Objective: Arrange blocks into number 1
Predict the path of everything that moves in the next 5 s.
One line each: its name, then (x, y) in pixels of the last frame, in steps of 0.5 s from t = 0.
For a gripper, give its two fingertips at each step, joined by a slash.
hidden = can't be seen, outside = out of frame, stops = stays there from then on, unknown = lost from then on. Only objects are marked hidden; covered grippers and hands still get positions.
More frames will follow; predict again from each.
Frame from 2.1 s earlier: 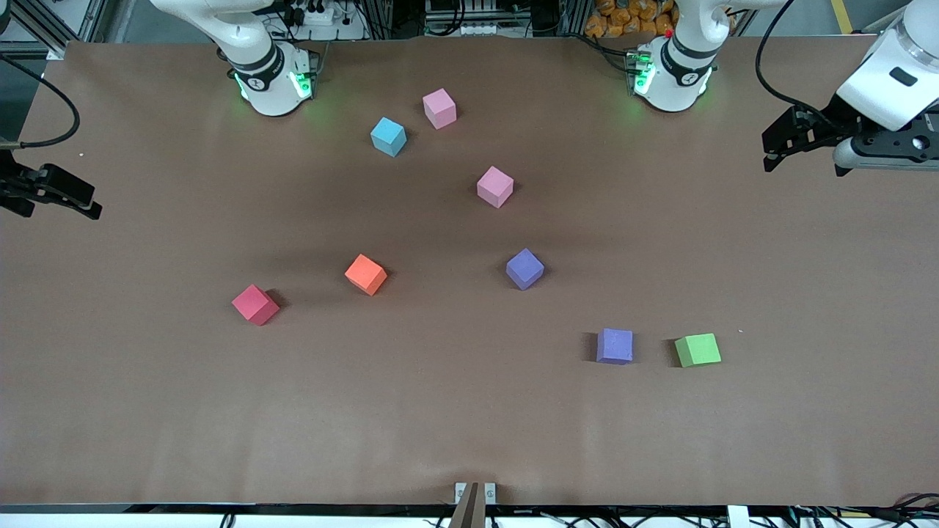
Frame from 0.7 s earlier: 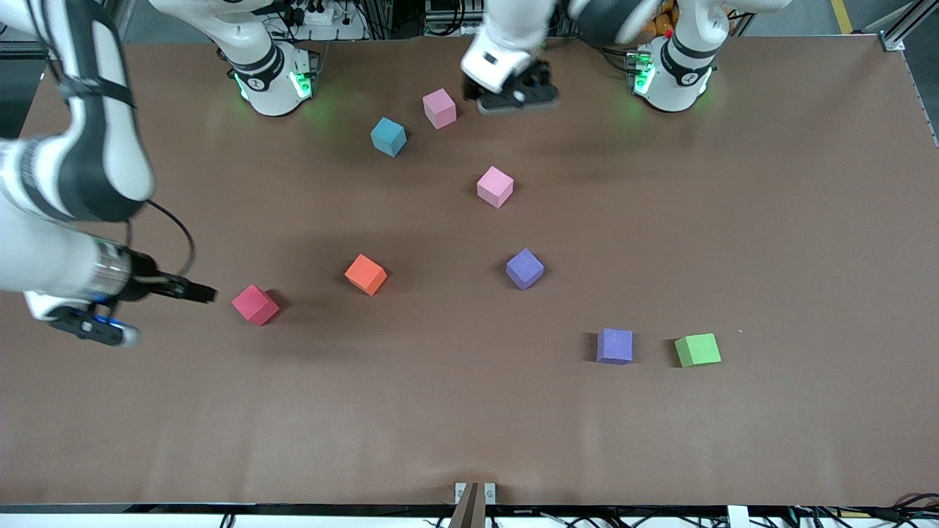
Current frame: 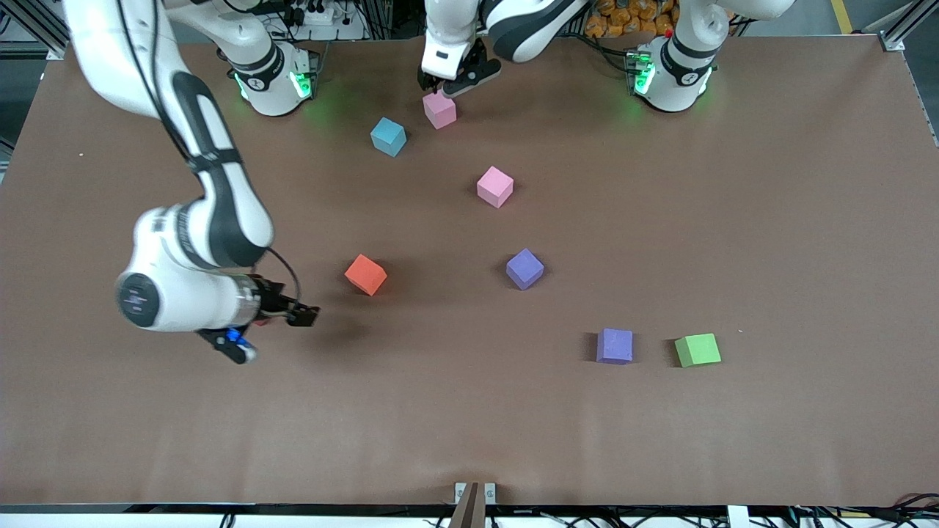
pink cube: (440, 109) (440, 109) (440, 109) (440, 109) (440, 109) (440, 109) (437, 113) (440, 123) (452, 142) (455, 147) (453, 152)
orange cube: (365, 274) (365, 274) (365, 274) (365, 274) (365, 274) (367, 276) (316, 291) (269, 295) (277, 292) (298, 272) (310, 240)
robot's left gripper: (434, 90)/(468, 73) (432, 96)/(464, 80) (429, 105)/(461, 91) (428, 109)/(459, 96) (425, 111)/(456, 98) (424, 114)/(453, 102) (426, 115)/(445, 107) (428, 120)/(448, 117) (439, 138)/(459, 138) (442, 142)/(462, 142) (432, 146)/(464, 146)
robot's right gripper: (283, 288)/(316, 311) (325, 289)/(356, 309) (331, 286)/(363, 304) (338, 279)/(370, 296) (349, 272)/(381, 288) (355, 275)/(377, 284) (299, 291)/(322, 296) (253, 298)/(280, 300) (261, 297)/(288, 298) (287, 276)/(313, 278) (294, 242)/(320, 242)

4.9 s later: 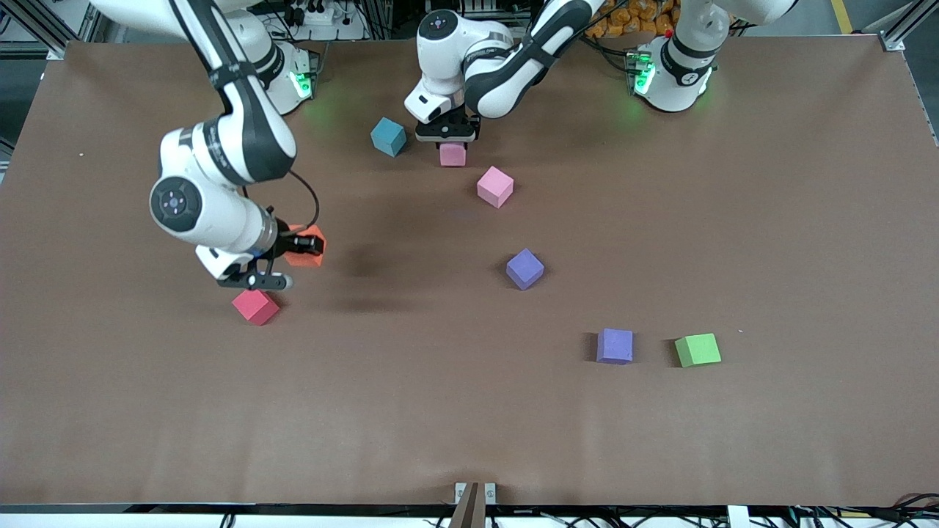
orange cube: (305, 245) (322, 229) (332, 229) (343, 230) (342, 234) (310, 247) (296, 251) stops
robot's left gripper: (438, 146)/(462, 146) (434, 152)/(470, 150) (457, 185)/(493, 174) (471, 196)/(504, 179) (477, 195)/(509, 178) (480, 195)/(511, 177) (479, 193)/(510, 175) (477, 185)/(508, 166) (478, 183)/(509, 165) (480, 182)/(505, 168) (464, 182)/(487, 176)
robot's right gripper: (290, 250)/(317, 251) (309, 231)/(336, 231) (343, 223)/(370, 222) (351, 224)/(377, 224) (324, 242)/(350, 240) (284, 260)/(310, 256) stops

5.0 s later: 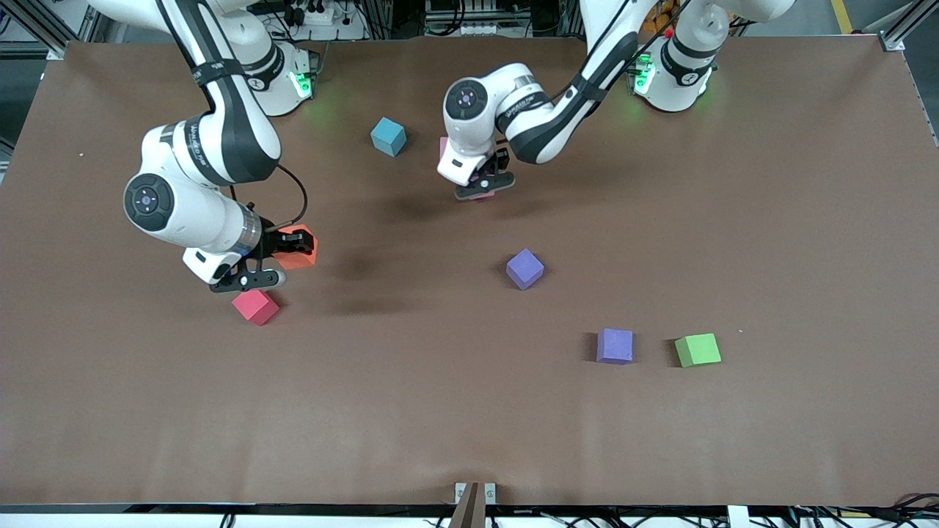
pink cube: (483, 182) (464, 179) (455, 177) stops
orange cube: (295, 246) (301, 245) (312, 243) (319, 242) (321, 241) (326, 240) (347, 235) (411, 224) (441, 216) (449, 208) (450, 200)
robot's left gripper: (466, 181)/(488, 175) (451, 173)/(472, 171) (443, 172)/(464, 170) (440, 172)/(461, 171) (441, 173)/(462, 172) (418, 174)/(455, 173) (455, 197)/(498, 190) (525, 248)/(568, 243) (522, 269)/(556, 251) (517, 274)/(549, 254) (509, 275)/(541, 256)
robot's right gripper: (283, 253)/(309, 250) (288, 251)/(314, 249) (300, 247)/(326, 248) (306, 246)/(331, 246) (308, 245)/(333, 246) (310, 245)/(335, 245) (326, 240)/(351, 242) (398, 227)/(423, 229) (430, 215)/(454, 218) (439, 205)/(462, 208) (439, 199)/(462, 201)

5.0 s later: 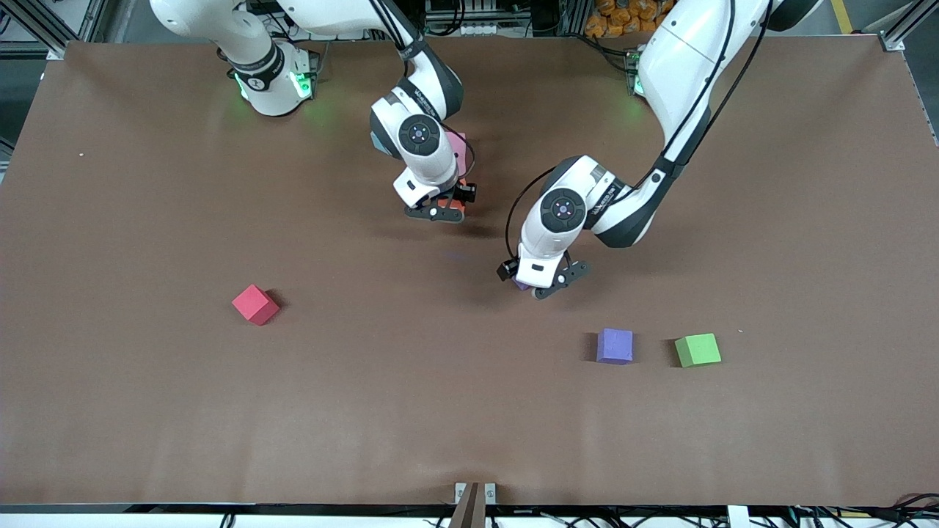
purple cube: (525, 270) (527, 271) hidden (487, 258) (464, 252) (450, 244) (445, 234) (447, 227) (448, 223) stops
red cube: (255, 305) (255, 305) (255, 305) (255, 305) (255, 305) (255, 305) (256, 305) (256, 305) (259, 307) (263, 309) (282, 291)
robot's left gripper: (508, 275)/(540, 256) (509, 273)/(529, 262) (499, 270)/(521, 264) (471, 249)/(493, 249) (453, 242)/(475, 248) (437, 234)/(459, 239) (432, 225)/(453, 230) (435, 223)/(457, 226) (433, 219)/(454, 222) (432, 215)/(453, 218) (437, 211)/(458, 214)
robot's right gripper: (439, 199)/(462, 201) (427, 202)/(463, 206) (348, 235)/(385, 241) (252, 283)/(279, 305) (238, 304)/(258, 333) (235, 302)/(256, 330) (235, 291)/(257, 318) (237, 291)/(259, 316) (249, 298)/(266, 314) (251, 302)/(270, 313) (269, 286)/(293, 292)

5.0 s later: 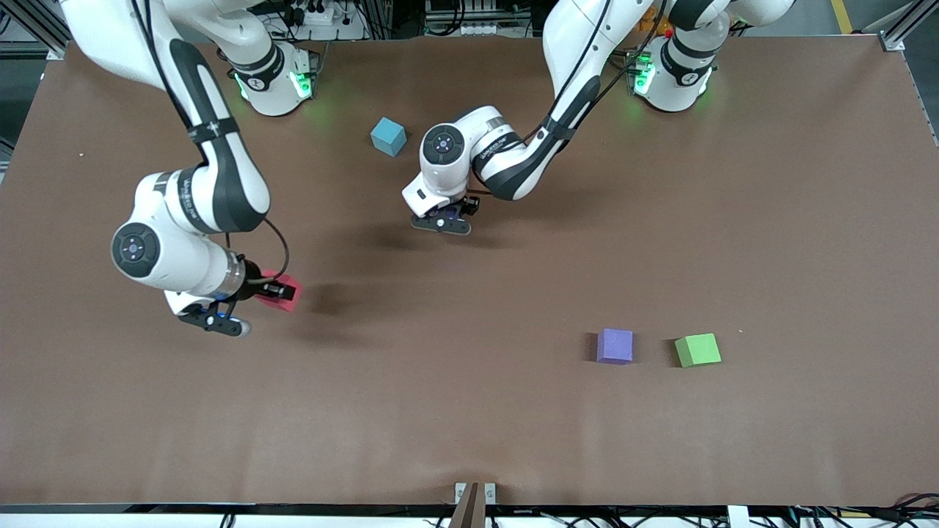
red cube: (279, 292) (315, 285) (352, 277) (392, 265) (437, 246) (449, 236) stops
robot's left gripper: (436, 211)/(457, 214) (432, 212)/(468, 217) (453, 235)/(497, 236) (543, 268)/(590, 259) (646, 264)/(698, 258) (716, 239)/(775, 240) (750, 212)/(813, 218) (756, 200)/(821, 205) (759, 194)/(824, 199) (764, 187)/(830, 192) (771, 179)/(837, 184)
robot's right gripper: (267, 288)/(290, 294) (292, 276)/(316, 280) (315, 275)/(339, 276) (399, 258)/(423, 259) (426, 245)/(449, 245) (439, 234)/(462, 233) (434, 234)/(467, 234) (372, 260)/(414, 256) (243, 295)/(295, 280) (100, 254)/(159, 255) (64, 227)/(123, 231)

